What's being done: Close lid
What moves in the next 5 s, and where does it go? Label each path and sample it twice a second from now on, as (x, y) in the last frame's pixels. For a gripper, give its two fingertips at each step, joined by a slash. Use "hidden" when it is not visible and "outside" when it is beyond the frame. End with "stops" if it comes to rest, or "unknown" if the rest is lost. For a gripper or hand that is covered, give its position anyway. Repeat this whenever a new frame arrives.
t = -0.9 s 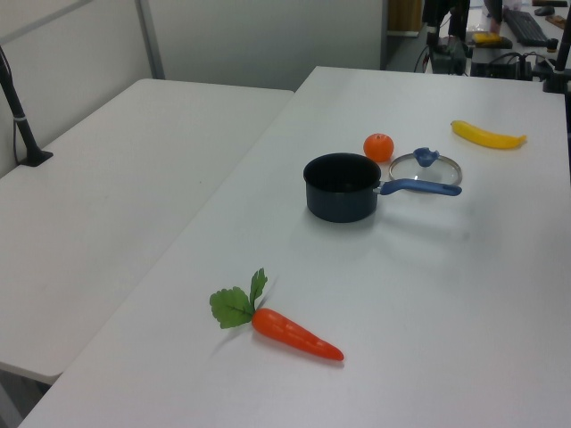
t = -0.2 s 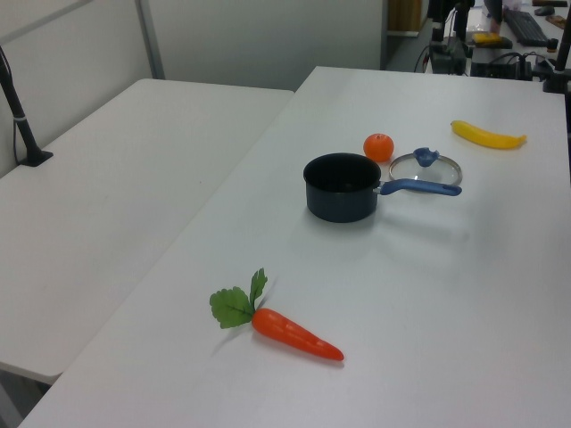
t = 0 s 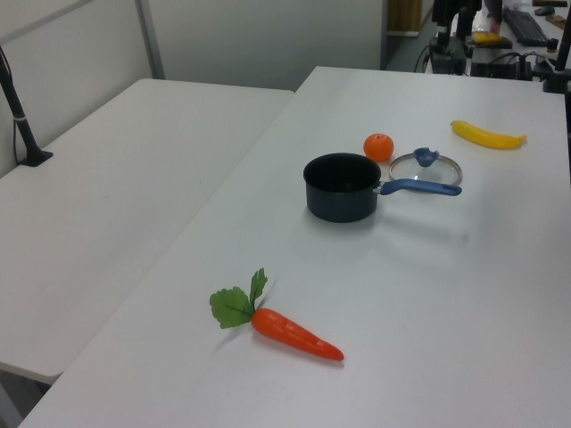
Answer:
glass lid with blue knob: (426, 170) (426, 170) (426, 170) (426, 170) (426, 170) (425, 170) (428, 159) (414, 126) (379, 142) (354, 158) (345, 166)
gripper: (464, 36)/(442, 45) (453, 77)/(432, 87) (439, 118)/(421, 131) (432, 146)/(418, 161) (433, 151)/(420, 166) (431, 155)/(422, 165) (431, 149)/(422, 159) (426, 103)/(414, 110) (387, 127)/(373, 135) (363, 141)/(347, 150) (354, 146)/(339, 154)

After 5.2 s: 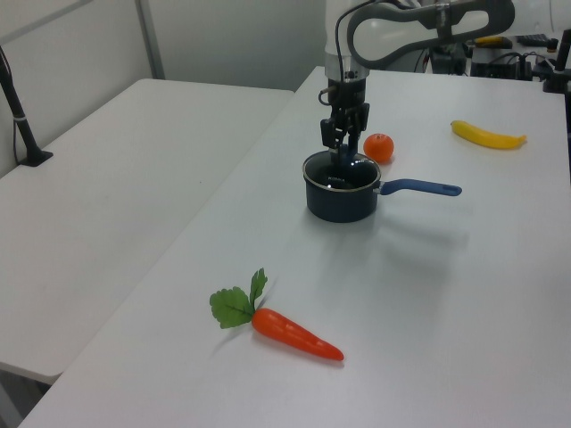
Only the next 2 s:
gripper: (351, 153)/(336, 162) (351, 154)/(334, 164) (355, 124)/(331, 135) (424, 68)/(404, 77) (459, 51)/(443, 60)

